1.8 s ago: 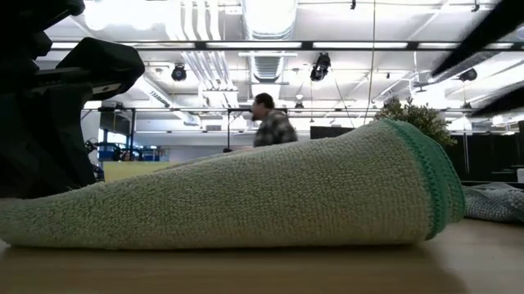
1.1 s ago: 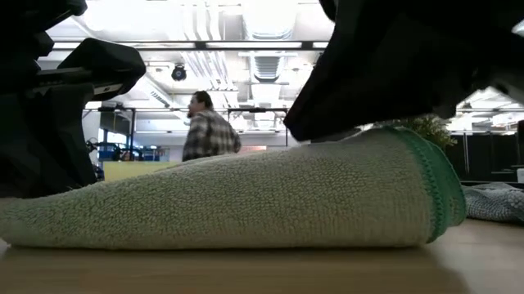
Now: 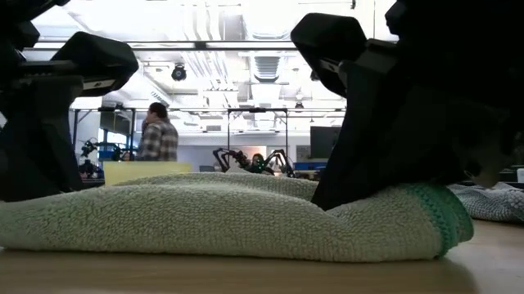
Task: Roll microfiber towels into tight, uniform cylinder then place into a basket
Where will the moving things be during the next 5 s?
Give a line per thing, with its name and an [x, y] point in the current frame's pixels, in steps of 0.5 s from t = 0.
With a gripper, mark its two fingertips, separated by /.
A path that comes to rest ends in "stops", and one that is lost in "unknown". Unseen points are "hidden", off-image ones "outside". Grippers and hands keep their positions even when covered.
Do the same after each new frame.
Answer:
green microfiber towel: [232, 218] [224, 211] [221, 209] [221, 210] [229, 211] [238, 212] [244, 213] [239, 211] [239, 209] [245, 209] [250, 210]
left gripper: [72, 204]/[86, 196] [58, 158]/[108, 138] [159, 126]/[195, 97] [205, 151]/[219, 140] [208, 167]/[219, 162] [206, 178]/[218, 174] [205, 185]/[218, 181] stops
right gripper: [323, 210]/[313, 203] [321, 210]/[311, 202] [317, 210]/[306, 201] [313, 210]/[302, 202] [319, 209]/[307, 200] [327, 207]/[315, 198] [333, 206]/[320, 197] [340, 199]/[322, 191] [346, 184]/[327, 176] outside outside

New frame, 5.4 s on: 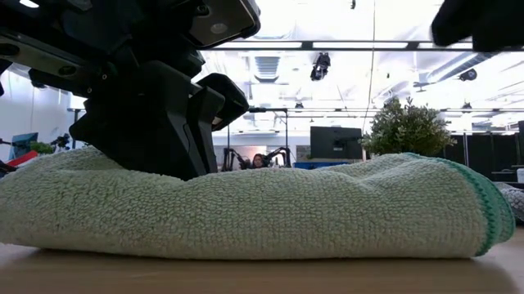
green microfiber towel: [250, 210] [250, 210] [252, 211] [254, 211] [257, 212] [256, 214] [255, 215] [255, 216] [255, 215] [257, 215] [263, 217]
left gripper: [202, 184]/[217, 180] [202, 184]/[217, 180] [204, 184]/[219, 180] [207, 184]/[222, 180] [210, 184]/[224, 180] [210, 184]/[225, 180] stops
right gripper: [485, 47]/[439, 39] [468, 14]/[413, 43] [400, 163]/[344, 131] [370, 207]/[319, 161] [352, 212]/[306, 169] [348, 226]/[305, 183] [344, 238]/[304, 195] [342, 244]/[303, 199] [326, 246]/[292, 201] [331, 250]/[295, 201] [361, 262]/[307, 199]

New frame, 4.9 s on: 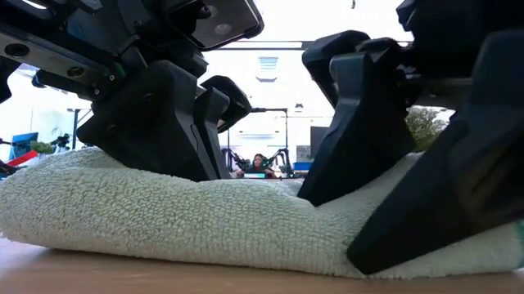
green microfiber towel: [262, 217] [265, 215] [264, 212] [264, 212] [260, 218] [256, 217] [248, 217] [243, 215] [242, 212] [241, 209] [247, 207]
left gripper: [213, 186]/[228, 182] [213, 186]/[228, 182] [213, 186]/[228, 182] [213, 186]/[228, 182] [213, 186]/[229, 182] [215, 173]/[227, 168] outside outside outside [119, 225]/[175, 189] [150, 210]/[195, 177]
right gripper: [355, 264]/[304, 200] [380, 219]/[333, 175] [401, 124]/[382, 117] [297, 154]/[283, 143] [298, 197]/[287, 193] [297, 201]/[286, 195] [281, 204]/[269, 199] [272, 202]/[259, 198] [271, 199]/[260, 195] [270, 196]/[260, 192] [273, 191]/[263, 187]

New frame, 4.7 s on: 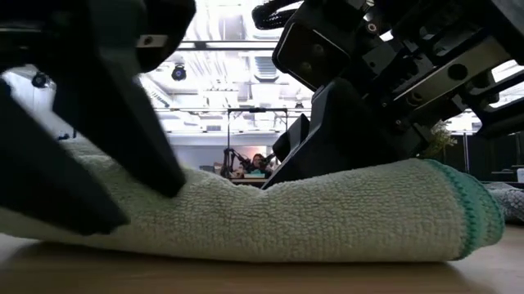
green microfiber towel: [241, 207] [250, 206] [261, 205] [270, 204] [274, 201] [274, 199] [281, 191] [282, 189] [279, 189] stops
left gripper: [119, 225]/[175, 189] [171, 200]/[208, 169] [208, 186]/[234, 162] [220, 186]/[243, 170] [226, 187]/[242, 173] [226, 187]/[237, 177] [240, 187]/[248, 181] [246, 187]/[254, 182] [249, 188]/[257, 183] stops
right gripper: [270, 194]/[260, 190] [274, 189]/[265, 185] [278, 184]/[269, 181] [281, 181]/[272, 178] [283, 178]/[274, 176] [295, 178]/[282, 175] [310, 171]/[294, 168] outside outside outside outside

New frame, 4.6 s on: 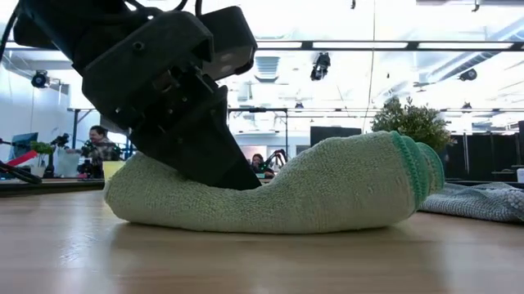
green microfiber towel: [277, 189] [277, 189] [277, 189] [277, 189] [277, 189] [276, 190] [271, 191] [267, 192] [260, 193] [254, 194] [247, 194]
grey microfiber towel: [485, 202] [485, 202] [485, 202] [485, 202] [485, 202] [485, 202] [484, 202] [480, 203] [469, 204] [466, 205] [463, 207]
left gripper: [252, 189]/[260, 184] [252, 189]/[260, 184] [252, 189]/[260, 184] [252, 189]/[260, 184] [252, 189]/[260, 184] [252, 189]/[260, 184] [252, 189]/[260, 185] [252, 189]/[260, 185] [250, 189]/[259, 184] [241, 186]/[251, 181] [232, 184]/[242, 179]
right gripper: outside outside outside [443, 189]/[410, 145] [422, 159]/[395, 110] [416, 173]/[382, 116] [404, 188]/[359, 146] [382, 183]/[348, 167] [371, 176]/[343, 172] [366, 178]/[346, 173] [360, 180]/[350, 175]

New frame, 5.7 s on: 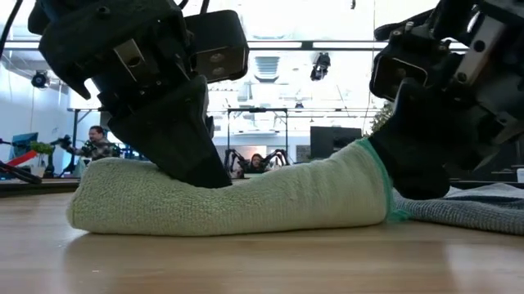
green microfiber towel: [235, 196] [232, 196] [239, 192] [246, 188] [254, 185] [265, 187] [280, 189] [277, 188] [275, 187] [242, 158] [191, 111]
left gripper: [223, 187]/[231, 182] [205, 191]/[219, 177] [204, 165]/[221, 137] [203, 139]/[223, 97] [209, 134]/[230, 81] [241, 209]/[255, 159] [259, 219]/[267, 181] [254, 217]/[260, 188] [248, 215]/[252, 194] [226, 177]/[229, 167] [192, 115]/[196, 118]
right gripper: [348, 178]/[339, 173] [346, 176]/[337, 171] [346, 176]/[337, 171] [346, 176]/[337, 171] [346, 176]/[337, 171] [346, 176]/[337, 171] [349, 176]/[340, 171] [395, 148]/[363, 148] [444, 118]/[388, 124] [482, 102]/[410, 114] [513, 96]/[430, 112]

